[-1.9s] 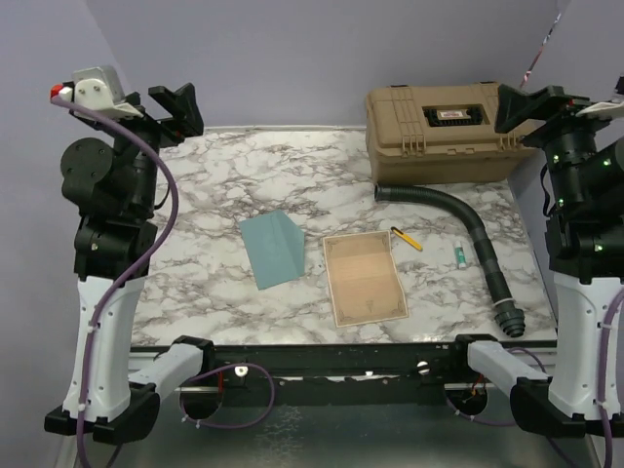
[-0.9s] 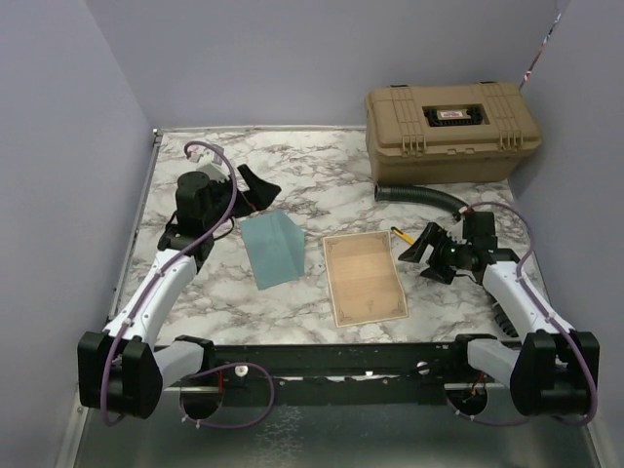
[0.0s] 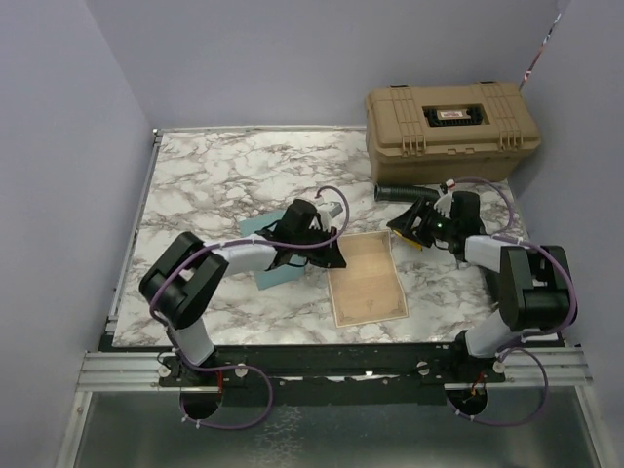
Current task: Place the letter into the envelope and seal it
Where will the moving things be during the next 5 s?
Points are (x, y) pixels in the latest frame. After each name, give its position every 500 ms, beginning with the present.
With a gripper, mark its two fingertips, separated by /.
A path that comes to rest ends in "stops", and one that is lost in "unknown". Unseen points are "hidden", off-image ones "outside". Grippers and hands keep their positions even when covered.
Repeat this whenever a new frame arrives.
tan paper letter: (365, 278) (366, 255) (368, 231) (370, 208) (367, 181) (364, 186) (357, 192) (346, 199) (335, 205) (329, 217) (329, 229)
robot's left gripper: (346, 264)/(346, 264) (345, 272)/(345, 272) (339, 265)/(340, 265) (306, 184)/(329, 191) (316, 174)/(333, 177) (328, 188)/(328, 188) (325, 175)/(325, 175) (324, 173)/(324, 173) (321, 184)/(321, 184) (329, 181)/(329, 181) (333, 192)/(333, 192)
robot's right gripper: (389, 224)/(403, 233) (367, 236)/(375, 238) (373, 236)/(373, 236) (389, 184)/(389, 184) (397, 152)/(397, 152) (397, 142)/(397, 142) (392, 170)/(392, 168) (393, 171)/(401, 158) (386, 154)/(398, 154) (343, 208)/(352, 198) (345, 218)/(352, 204)

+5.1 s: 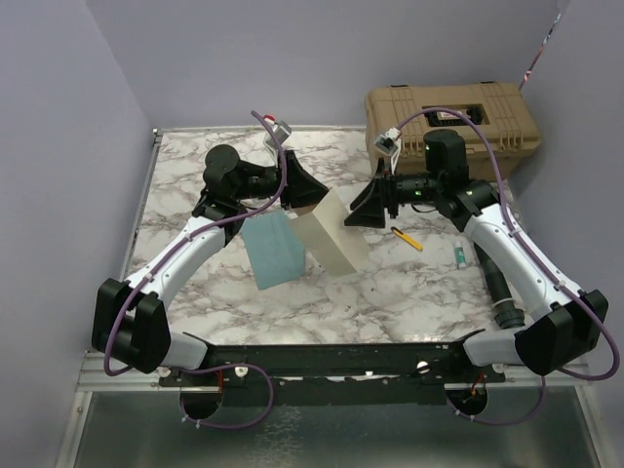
tan paper letter: (330, 232) (333, 229) (338, 220) (349, 201) (348, 187) (346, 184) (348, 186) (345, 187) (342, 190) (340, 191) (344, 187)
robot's left gripper: (334, 194)/(334, 194) (338, 193)/(338, 193) (319, 176)/(327, 192) (286, 171)/(311, 170) (330, 170)/(337, 168) (339, 171)/(342, 168) (334, 172)/(339, 166) (335, 175)/(340, 166) (338, 172)/(339, 170) (337, 174)/(337, 174) (342, 168)/(342, 168)
robot's right gripper: (345, 221)/(350, 207) (347, 228)/(346, 224) (348, 223)/(348, 223) (362, 201)/(362, 201) (349, 180)/(349, 180) (345, 179)/(345, 179) (349, 180)/(349, 180) (346, 179)/(346, 179) (343, 184)/(343, 184) (342, 180)/(345, 185) (344, 182)/(353, 185)

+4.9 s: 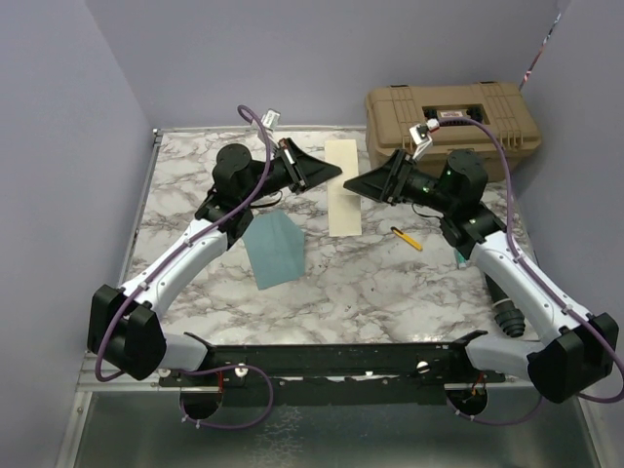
tan paper letter: (343, 187) (346, 185) (350, 175) (346, 173) (342, 175) (316, 203) (299, 222) (293, 220) (294, 224) (295, 229) (296, 235)
robot's left gripper: (341, 169)/(341, 169) (344, 166)/(344, 166) (333, 178)/(338, 176) (339, 196)/(339, 196) (337, 197)/(338, 196) (273, 235)/(286, 226) (253, 262)/(260, 258) (247, 270)/(260, 262) (254, 270)/(266, 261) (260, 272)/(271, 262) (262, 272)/(269, 265)
robot's right gripper: (346, 183)/(354, 185) (344, 179)/(344, 179) (348, 169)/(348, 169) (344, 165)/(344, 166) (342, 171)/(342, 171) (327, 196)/(327, 196) (296, 222)/(296, 222) (290, 219)/(290, 219) (293, 222)/(293, 222) (295, 230)/(295, 230) (295, 236)/(295, 236)

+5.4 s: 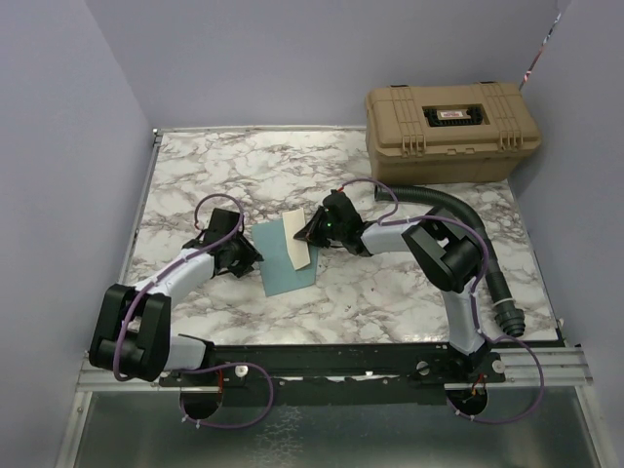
tan paper letter: (296, 239) (297, 239) (301, 244) (301, 250) (300, 252) (299, 252) (300, 250) (309, 249) (315, 241) (315, 212) (309, 202)
teal envelope: (286, 255) (286, 255) (288, 256) (286, 258) (283, 260) (282, 259) (283, 258) (293, 257) (300, 256) stops
robot's left gripper: (255, 266)/(262, 259) (266, 232)/(269, 229) (269, 232)/(269, 232) (268, 232)/(268, 232) (265, 235)/(265, 235) (247, 250)/(266, 234) (260, 268)/(271, 259) (265, 271)/(274, 262) (266, 275)/(276, 265) (276, 207)/(295, 196) (295, 179)/(297, 176)
robot's right gripper: (297, 237)/(297, 237) (297, 238)/(297, 238) (302, 243)/(302, 243) (303, 247)/(303, 247) (299, 251)/(299, 251) (298, 250)/(298, 250) (298, 245)/(298, 245) (309, 247)/(309, 247) (312, 241)/(312, 241) (310, 206)/(310, 206) (305, 198)/(305, 198)

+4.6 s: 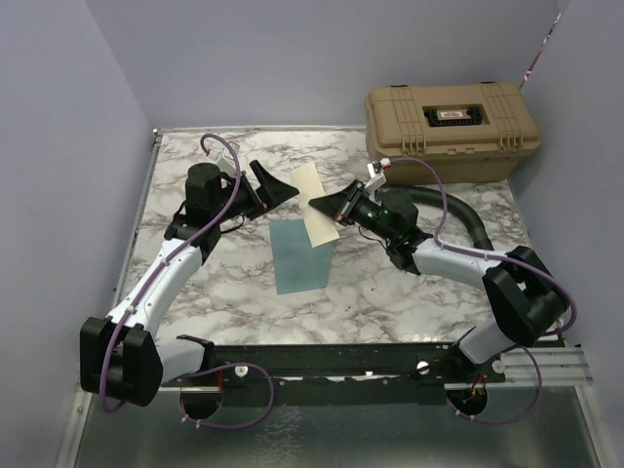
tan paper letter: (315, 205) (307, 202) (306, 210) (313, 220) (327, 233) (328, 241) (323, 245) (316, 249) (311, 254) (310, 255) (307, 260)
robot's left gripper: (280, 201)/(297, 190) (296, 178)/(297, 177) (302, 182)/(302, 182) (297, 188)/(306, 186) (270, 247)/(287, 237) (270, 283)/(280, 275) (273, 284)/(281, 277) (274, 283)/(281, 277) (268, 275)/(276, 269) (268, 247)/(274, 243) (269, 242)/(275, 239)
robot's right gripper: (310, 202)/(310, 202) (304, 198)/(304, 198) (302, 209)/(301, 208) (302, 215)/(302, 215) (328, 233)/(328, 233) (326, 240)/(326, 240) (321, 244)/(321, 244) (309, 251)/(309, 251) (309, 256)/(309, 256) (308, 257)/(308, 257) (304, 262)/(304, 262)

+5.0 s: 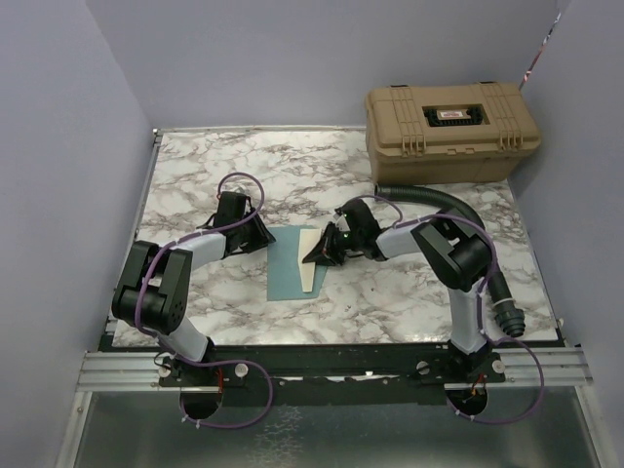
tan paper letter: (307, 260) (306, 260) (311, 258) (320, 256) (321, 255) (319, 254) (320, 254) (319, 253) (316, 251) (312, 249) (317, 248)
teal envelope: (296, 262) (298, 262) (306, 260) (316, 258) (317, 257) (315, 257) (315, 257) (311, 254) (308, 252) (306, 251) (312, 250)
robot's left gripper: (269, 242)/(275, 239) (269, 242)/(275, 239) (270, 241)/(276, 238) (277, 245)/(282, 242) (303, 259)/(304, 259) (303, 268)/(303, 268) (303, 268)/(303, 268) (293, 257)/(307, 251) (276, 247)/(292, 242) (281, 239)/(290, 237) (282, 237)/(291, 234)
robot's right gripper: (304, 262)/(304, 262) (301, 261)/(302, 262) (303, 253)/(316, 259) (307, 249)/(325, 257) (312, 254)/(320, 257) (306, 248)/(323, 255) (323, 248)/(331, 251) (324, 250)/(325, 250) (321, 249)/(321, 249) (315, 247)/(315, 247) (310, 241)/(318, 244)

